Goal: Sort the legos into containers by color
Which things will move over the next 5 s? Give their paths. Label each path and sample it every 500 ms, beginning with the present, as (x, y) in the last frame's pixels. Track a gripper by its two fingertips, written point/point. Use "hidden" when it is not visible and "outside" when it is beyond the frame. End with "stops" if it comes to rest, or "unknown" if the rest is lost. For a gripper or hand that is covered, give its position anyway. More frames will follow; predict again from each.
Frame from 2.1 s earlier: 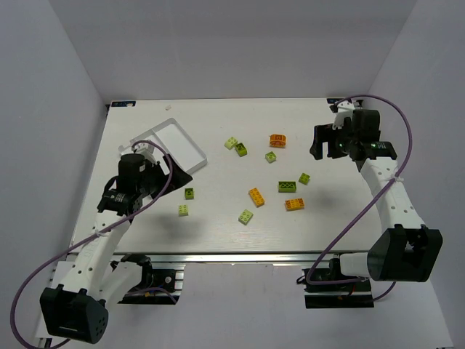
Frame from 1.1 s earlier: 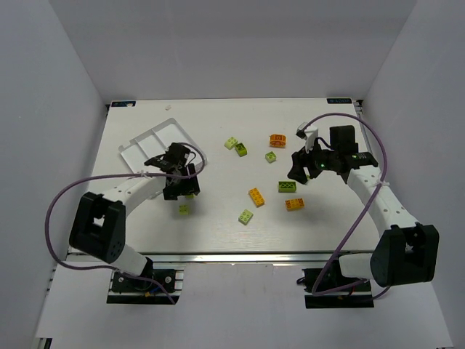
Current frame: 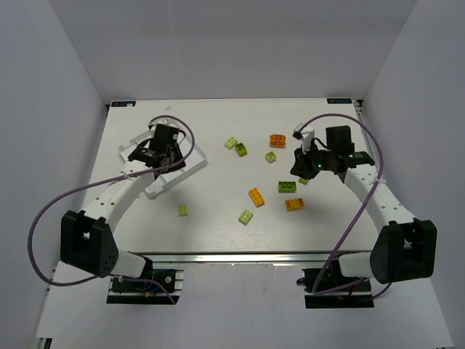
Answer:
small dark green lego: (240, 149) (240, 149) (240, 149) (240, 149) hidden hidden hidden (158, 182) (159, 182) hidden hidden
robot's left gripper: (171, 167)/(180, 164) (142, 178)/(150, 174) (136, 174)/(154, 165) (139, 177)/(159, 165) (140, 187)/(159, 172) (128, 170)/(148, 155) (127, 184)/(146, 168) (131, 187)/(150, 172) (155, 188)/(158, 185) (161, 194)/(175, 183) (161, 194)/(174, 184)
robot's right gripper: (290, 171)/(292, 170) (273, 173)/(279, 166) (244, 157)/(258, 148) (233, 152)/(246, 145) (237, 157)/(242, 153) (155, 170)/(159, 165) (151, 177)/(156, 172) (148, 178)/(156, 171) (197, 138)/(202, 135) (274, 189)/(279, 171) (285, 196)/(286, 178)

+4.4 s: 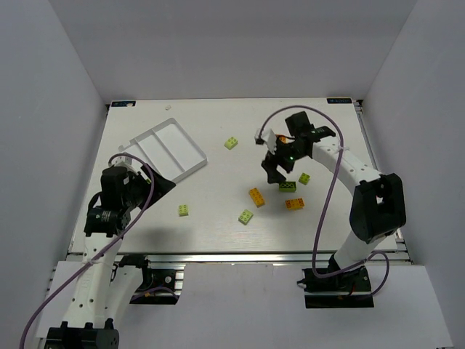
long dark green lego: (287, 187) (287, 186) (286, 184) hidden (168, 165) (143, 168) (144, 170) (143, 169) (143, 169) (143, 169) hidden
small light green lego: (183, 210) (183, 210) (183, 210) (183, 210) (183, 210) (183, 210) (183, 210) (183, 210) (183, 210) (183, 210) (185, 194)
robot's left gripper: (160, 194)/(174, 184) (161, 193)/(175, 183) (158, 199)/(171, 188) (149, 190)/(163, 179) (137, 183)/(150, 170) (134, 193)/(148, 178) (134, 192)/(148, 178) (158, 195)/(166, 187) (165, 220)/(181, 209) (172, 219)/(189, 212) (180, 207)/(188, 205)
robot's right gripper: (268, 182)/(274, 164) (285, 196)/(286, 178) (286, 187)/(287, 178) (242, 162)/(244, 155) (158, 174)/(161, 169) (137, 165)/(142, 160) (137, 170)/(145, 158) (182, 125)/(184, 124) (248, 153)/(253, 149) (263, 156)/(268, 153) (269, 154)/(273, 152)

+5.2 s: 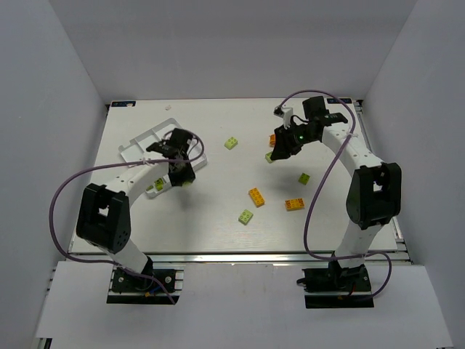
small light green lego: (186, 182) (167, 162) (171, 166) (171, 166) (171, 166) (171, 166) (171, 166) hidden (171, 166) (171, 166) hidden
small light green lego: (270, 157) (270, 157) (270, 157) (271, 157) (269, 157) hidden hidden (177, 172) stops
robot's left gripper: (182, 184)/(189, 181) (163, 165)/(170, 162) (158, 159)/(176, 152) (169, 154)/(187, 145) (166, 168)/(184, 157) (157, 164)/(175, 154) (154, 174)/(170, 163) (158, 173)/(175, 162) (180, 156)/(190, 151) (214, 145)/(229, 144) (217, 137)/(232, 141)
robot's right gripper: (271, 158)/(276, 154) (273, 162)/(281, 155) (274, 154)/(283, 148) (266, 158)/(276, 152) (266, 158)/(271, 154) (192, 158)/(194, 152) (165, 164)/(169, 159) (160, 163)/(167, 155) (223, 113)/(229, 110) (269, 141)/(275, 134) (281, 146)/(287, 138)

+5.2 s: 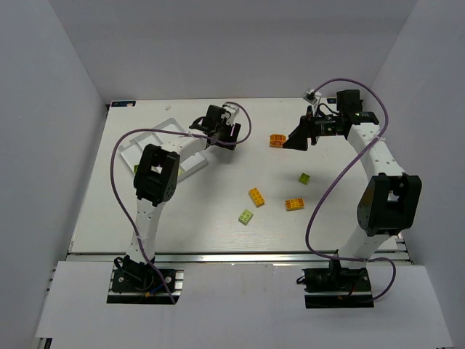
small dark green lego: (304, 178) (304, 178) (304, 178) (304, 178) (304, 178) (304, 178) (304, 178) (304, 178) hidden (277, 176) (184, 179)
robot's left gripper: (222, 140)/(235, 145) (230, 142)/(238, 145) (224, 139)/(231, 140) (168, 137)/(176, 135) (155, 154)/(163, 151) (156, 146)/(168, 141) (188, 164)/(200, 159) (193, 180)/(206, 175) (190, 179)/(203, 174) (179, 171)/(193, 166) (163, 163)/(176, 159)
robot's right gripper: (283, 145)/(289, 137) (283, 145)/(290, 137) (285, 147)/(289, 142) (280, 157)/(284, 153) (282, 163)/(291, 156) (294, 168)/(306, 159) (298, 173)/(309, 163) (304, 183)/(315, 172) (302, 183)/(310, 175) (278, 174)/(280, 169) (182, 182)/(181, 175)

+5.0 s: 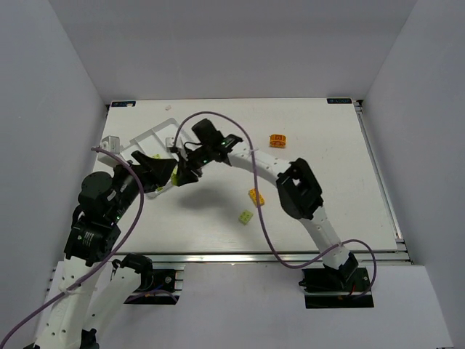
small dark green lego: (175, 180) hidden hidden hidden hidden (153, 171) stops
small light green lego: (246, 217) (246, 217) (246, 217) (246, 217) (246, 217) (245, 217) (242, 213) (225, 193) (176, 154) (164, 156) (165, 157)
robot's left gripper: (162, 163)/(175, 158) (159, 166)/(171, 161) (155, 167)/(168, 161) (177, 161)/(178, 161) (221, 197)/(234, 194) (238, 211)/(254, 218) (237, 211)/(247, 217) (221, 186)/(230, 188) (173, 155)/(180, 154) (156, 157)/(167, 155) (171, 145)/(175, 144)
robot's right gripper: (178, 183)/(177, 176) (150, 171)/(152, 164) (143, 180)/(148, 165) (173, 141)/(173, 141) (273, 157)/(282, 145) (281, 176)/(290, 164) (284, 175)/(293, 164) (287, 179)/(295, 169) (287, 180)/(291, 176) (288, 183)/(295, 174) (291, 191)/(296, 177)

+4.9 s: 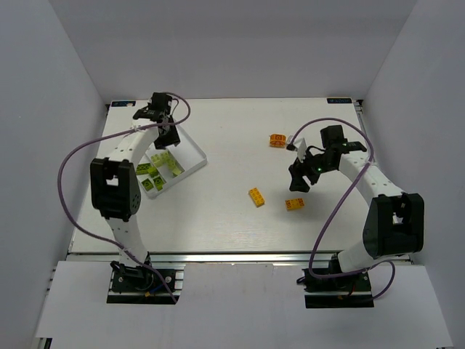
long orange lego: (294, 204) (294, 204) (290, 199) (267, 172) (192, 155) (187, 156) stops
long yellow-orange lego: (256, 197) (256, 197) (256, 197) (256, 197) (256, 197) (256, 197) (256, 197) (256, 197) (256, 197) (253, 192) (201, 150)
robot's left gripper: (167, 148)/(175, 145) (182, 168)/(196, 162) (176, 180)/(189, 172) (170, 185)/(183, 177) (160, 187)/(172, 177) (171, 183)/(179, 175) (214, 182)/(221, 177) (250, 192)/(265, 186) (249, 199)/(263, 195) (249, 192)/(257, 190) (193, 150)/(200, 146)
robot's right gripper: (290, 189)/(296, 176) (296, 207)/(294, 188) (294, 206)/(292, 194) (264, 177)/(263, 169) (188, 156)/(192, 151) (182, 151)/(190, 143) (258, 114)/(265, 112) (298, 146)/(311, 145) (308, 144)/(321, 144) (307, 152)/(313, 151) (297, 158)/(303, 156)

